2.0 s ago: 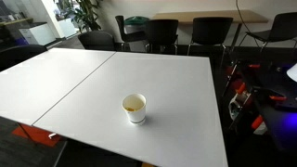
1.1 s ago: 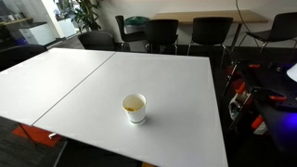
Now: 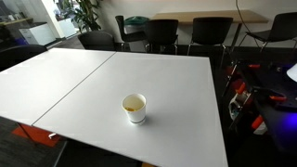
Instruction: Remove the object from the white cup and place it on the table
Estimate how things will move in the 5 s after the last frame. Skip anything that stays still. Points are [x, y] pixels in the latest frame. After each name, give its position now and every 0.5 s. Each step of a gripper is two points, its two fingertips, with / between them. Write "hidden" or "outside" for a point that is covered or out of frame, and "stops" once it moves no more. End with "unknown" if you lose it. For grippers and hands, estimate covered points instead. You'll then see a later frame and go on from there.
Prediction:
gripper: outside outside outside [161, 4]/outside [158, 18]/[178, 11] [139, 38]/[156, 38] [127, 54]/[144, 56] [131, 75]/[150, 77] [132, 77]/[150, 79] [131, 83]/[150, 86] [132, 91]/[150, 95]

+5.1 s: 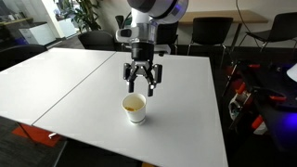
yellow pen: [133, 113] [133, 113] [133, 113] [133, 113] [132, 114] [132, 114] [129, 111] [127, 102] [128, 90] [129, 78] [133, 65]
gripper: [132, 92]/[150, 96] [133, 98]/[146, 101] [133, 99]/[142, 103] [134, 105]/[140, 108] [131, 108]/[137, 110] [131, 110]/[133, 111] [128, 108]/[130, 108] [124, 98]/[126, 99] [127, 87]/[129, 88] [129, 74]/[132, 75] [133, 59]/[135, 60]

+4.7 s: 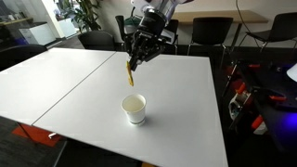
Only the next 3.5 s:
yellow pen: [130, 74] [135, 60] [140, 49] [148, 49] [155, 54] [156, 58] [146, 72] [137, 85]
gripper: [130, 70]/[132, 71] [135, 54]/[137, 55] [141, 45]/[142, 46] [148, 45]/[148, 46] [155, 52]/[155, 52] [153, 49]/[152, 49] [143, 37]/[139, 38] [143, 34]/[136, 33]

